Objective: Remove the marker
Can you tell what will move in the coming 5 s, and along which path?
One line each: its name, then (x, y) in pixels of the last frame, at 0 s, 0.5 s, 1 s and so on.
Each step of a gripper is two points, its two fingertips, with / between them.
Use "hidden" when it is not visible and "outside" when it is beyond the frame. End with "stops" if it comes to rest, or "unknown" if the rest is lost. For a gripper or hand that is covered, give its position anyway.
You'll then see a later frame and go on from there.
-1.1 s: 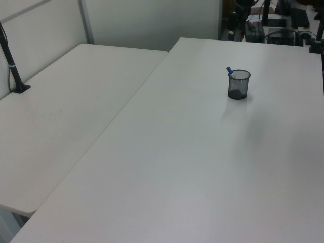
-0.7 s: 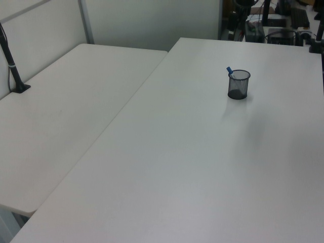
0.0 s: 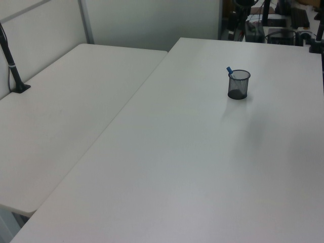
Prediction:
blue and white marker: (236, 81) (236, 81) (236, 81) (236, 81) (236, 81) (237, 80) (238, 76) (246, 56) (240, 59) (234, 94) (226, 115)
gripper: (240, 30)/(231, 39) (242, 25)/(237, 35) (246, 32)/(243, 44) (238, 52)/(235, 63) (230, 63)/(227, 74) (229, 69)/(228, 73) (229, 68)/(228, 70) (237, 42)/(236, 44) (230, 44)/(228, 46) (221, 86)/(219, 88) (213, 105)/(211, 107)

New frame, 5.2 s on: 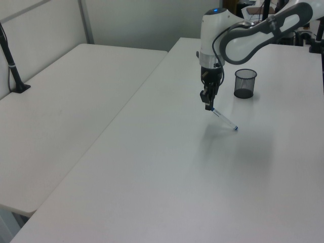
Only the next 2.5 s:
gripper: (210, 107)/(208, 110) (208, 114)/(207, 116) (209, 116)/(205, 124) (210, 101)/(202, 113) (233, 52)/(223, 63) (245, 32)/(233, 41)

